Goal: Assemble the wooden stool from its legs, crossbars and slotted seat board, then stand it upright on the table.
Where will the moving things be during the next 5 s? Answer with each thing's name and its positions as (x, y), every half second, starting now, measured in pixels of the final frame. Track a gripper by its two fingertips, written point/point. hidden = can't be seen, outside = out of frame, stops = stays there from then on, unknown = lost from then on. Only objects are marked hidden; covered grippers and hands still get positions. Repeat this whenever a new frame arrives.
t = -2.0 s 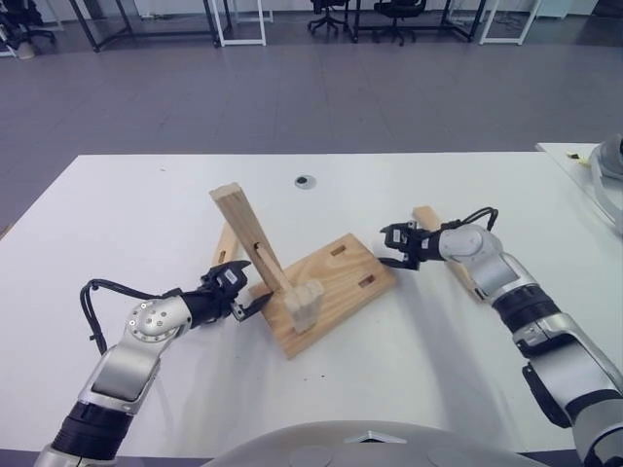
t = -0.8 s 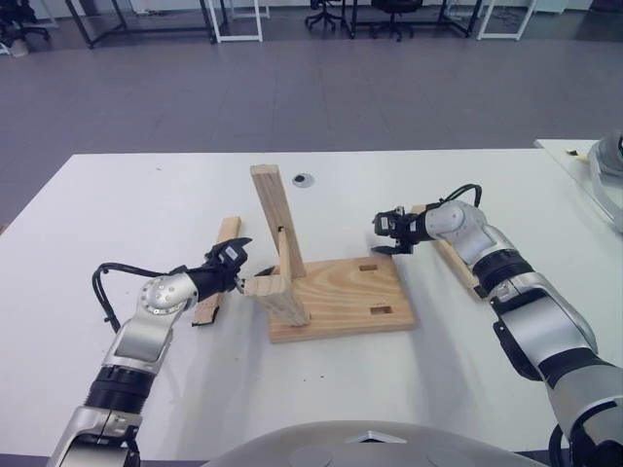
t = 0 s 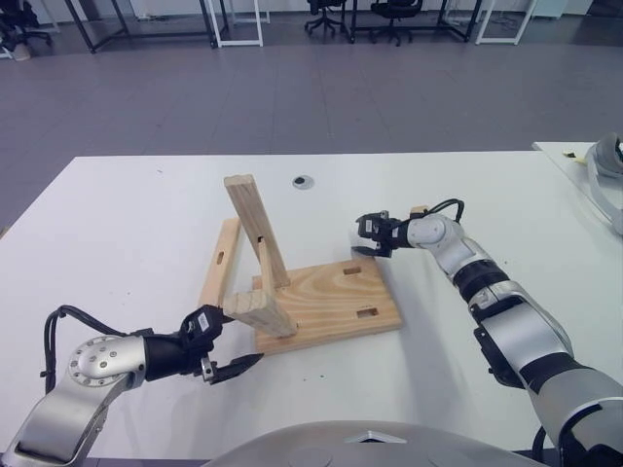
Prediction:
partly assembled wooden stool: (304, 288) (311, 266) (326, 263) (330, 257) (322, 248) stops
slotted wooden leg: (455, 253) (455, 253) (455, 253) (455, 253) (455, 253) (455, 253) (451, 254) (439, 254) (429, 254) (423, 253) (421, 253)
short wooden crossbar: hidden hidden hidden (471, 246) (471, 246) (471, 246) (468, 247) (455, 248) (448, 248) (449, 247) (401, 105)
left gripper: (241, 316)/(264, 354) (254, 266)/(274, 297) (255, 267)/(275, 298) (260, 268)/(280, 297) (238, 240)/(265, 260) (193, 204)/(230, 215) (192, 217)/(230, 226) (197, 222)/(235, 231) (194, 220)/(232, 228) (185, 215)/(224, 222) (171, 92)/(219, 95)
right gripper: (351, 248)/(355, 221) (359, 261)/(358, 233) (380, 287)/(380, 257) (382, 302)/(382, 271) (390, 257)/(400, 232) (443, 209)/(469, 195) (461, 238)/(488, 225) (450, 245)/(478, 236) (444, 248)/(468, 242) (445, 251)/(465, 247) (384, 107)/(410, 100)

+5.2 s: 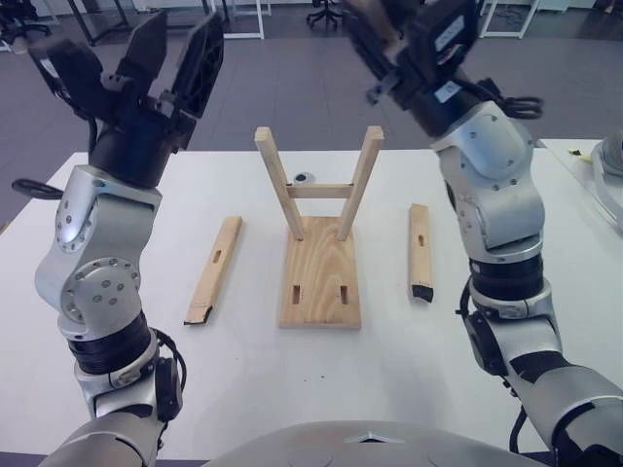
short wooden crossbar: (368, 12) (276, 51) (253, 62) (158, 150) (165, 209) (185, 233) (192, 236) (198, 236) (201, 235) (195, 238) (191, 239)
left gripper: (164, 12)/(218, 12) (189, 2)/(220, 2) (199, 0)/(220, 0) (121, 111)/(142, 116) (138, 181)/(155, 185) (160, 207)/(176, 211) (170, 212)/(184, 216) (181, 214)/(193, 218) (189, 213)/(200, 217) (188, 241)/(207, 243) (190, 266)/(214, 266)
right gripper: (343, 10)/(375, 0) (270, 68)/(291, 38) (253, 87)/(271, 53) (281, 160)/(299, 123) (306, 203)/(323, 171) (314, 217)/(330, 189) (314, 219)/(330, 191) (315, 220)/(331, 192) (319, 222)/(335, 196) (319, 225)/(333, 199) (317, 229)/(330, 202)

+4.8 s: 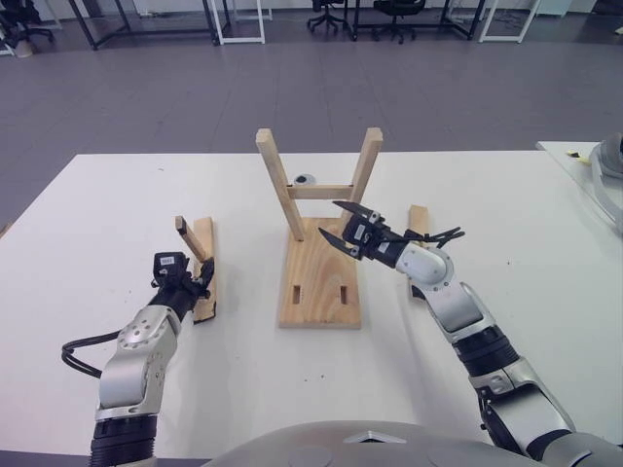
partly assembled wooden stool: (320, 244) (320, 244) (320, 244) (320, 244) (320, 244) (320, 244) (320, 244) (320, 244) (329, 239) (344, 229) (351, 223)
slotted wooden leg: (204, 270) (206, 267) (184, 159) (201, 78) (273, 83) (293, 102) (357, 187) (396, 240) (405, 236) (415, 223) (420, 215)
short wooden crossbar: (192, 239) (191, 239) (145, 124) (145, 42) (217, 61) (240, 112) (310, 189) (355, 239) (361, 243) (369, 240) (372, 238)
left gripper: (188, 258)/(212, 258) (192, 277)/(217, 277) (161, 184)/(196, 191) (166, 115)/(207, 130) (226, 125)/(263, 146) (239, 138)/(271, 163) (209, 196)/(249, 217) (197, 258)/(239, 271) (203, 272)/(243, 281) (202, 265)/(242, 273) (201, 260)/(241, 268)
right gripper: (318, 228)/(332, 201) (314, 230)/(328, 203) (320, 109)/(335, 98) (316, 12)/(334, 13) (299, 0)/(321, 0) (312, 8)/(331, 7) (377, 119)/(394, 118) (412, 186)/(429, 186) (414, 185)/(431, 184) (416, 177)/(432, 175) (408, 186)/(427, 183)

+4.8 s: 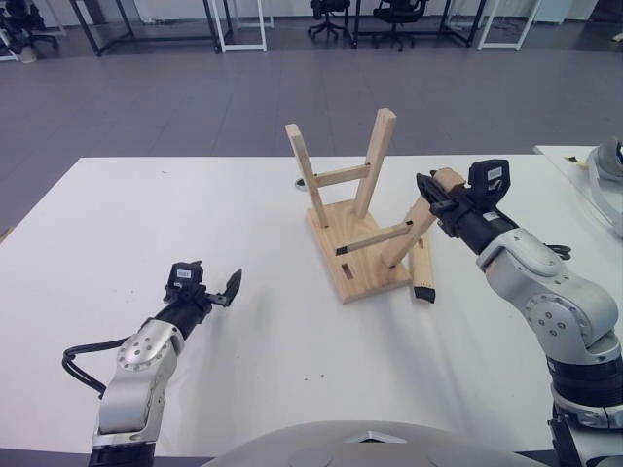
partly assembled wooden stool: (352, 224) (349, 223) (348, 217) (341, 219) (331, 221) stops
slotted wooden leg: (422, 216) (418, 213) (419, 206) (401, 213) (388, 220) stops
short wooden crossbar: (374, 238) (369, 238) (370, 245) (356, 245) (340, 252) stops
left gripper: (201, 261)/(241, 269) (201, 259)/(241, 268) (199, 257)/(240, 264) (237, 207)/(272, 226) (265, 227)/(285, 250) (273, 213)/(288, 232) (326, 231)/(344, 256) (328, 246)/(339, 263) (305, 229)/(312, 239) (294, 217)/(300, 225) (322, 225)/(334, 240)
right gripper: (417, 173)/(433, 170) (394, 206)/(419, 202) (388, 200)/(414, 197) (382, 182)/(402, 177) (379, 121)/(400, 111) (383, 95)/(404, 86) (376, 118)/(396, 110) (376, 116)/(397, 109) (396, 117)/(417, 113) (413, 123)/(433, 120) (411, 141)/(431, 139)

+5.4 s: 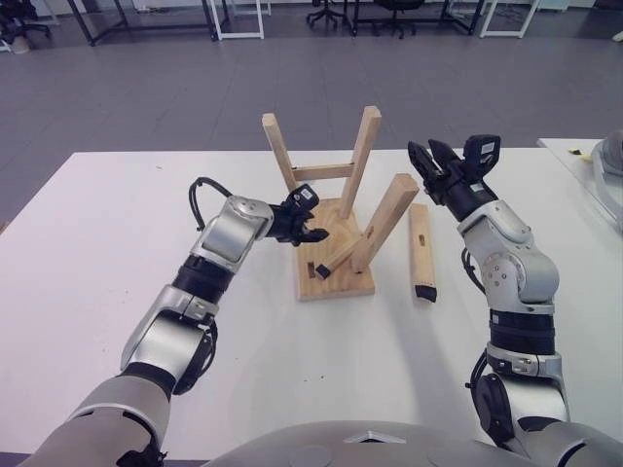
slotted wooden leg: (421, 253) (421, 253) (421, 253) (421, 253) (421, 253) (421, 253) (421, 253) (421, 253) (421, 253) (429, 254) (443, 256)
short wooden crossbar: (342, 255) (341, 255) (341, 254) (333, 242) (316, 117) (332, 69) (341, 62) (422, 73) (460, 164) (455, 221) (463, 223)
left gripper: (315, 216)/(329, 233) (321, 228)/(333, 244) (326, 241)/(337, 254) (322, 240)/(331, 251) (297, 123)/(311, 138) (311, 72)/(326, 94) (318, 66)/(334, 89) (274, 50)/(307, 87) (173, 50)/(226, 76) (131, 58)/(189, 72) (141, 61)/(197, 75)
right gripper: (409, 141)/(428, 139) (407, 145)/(427, 143) (405, 149)/(426, 147) (410, 143)/(431, 141) (418, 39)/(433, 37) (381, 16)/(398, 14) (374, 10)/(391, 10) (460, 27)/(476, 29) (485, 132)/(499, 134) (467, 195)/(480, 197) (471, 199)/(485, 201)

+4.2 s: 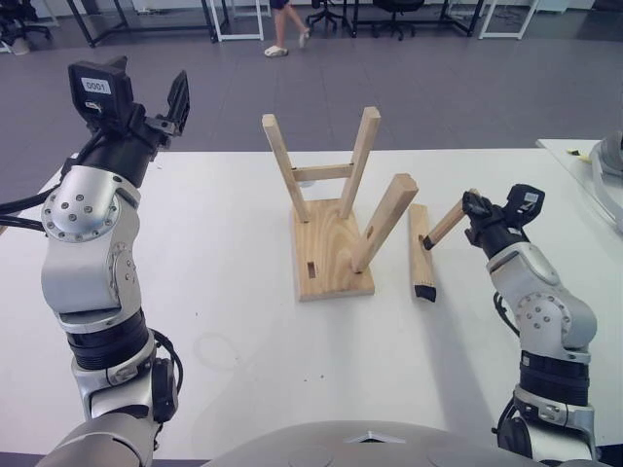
slotted wooden leg: (421, 253) (434, 255) (448, 257) (462, 259) (476, 261) (475, 260) (468, 256) (467, 267) (456, 223) (397, 49) (283, 45)
short wooden crossbar: (451, 220) (458, 222) (466, 224) (476, 227) (494, 231) (494, 231) (493, 230) (484, 237) (478, 195) (443, 19) (329, 6)
left gripper: (126, 56)/(184, 70) (135, 59)/(192, 73) (144, 62)/(200, 76) (151, 65)/(206, 80) (148, 68)/(203, 84) (151, 70)/(206, 86) (150, 69)/(206, 87) (153, 70)/(208, 88) (153, 61)/(206, 74) (156, 0)/(201, 0) (193, 0)/(221, 0)
right gripper: (464, 193)/(478, 195) (469, 196)/(482, 198) (473, 200)/(486, 202) (480, 204)/(494, 206) (501, 208)/(516, 211) (503, 211)/(518, 215) (469, 252)/(487, 251) (454, 266)/(485, 262) (445, 231)/(473, 223) (385, 71)/(421, 54) (278, 71)/(310, 38)

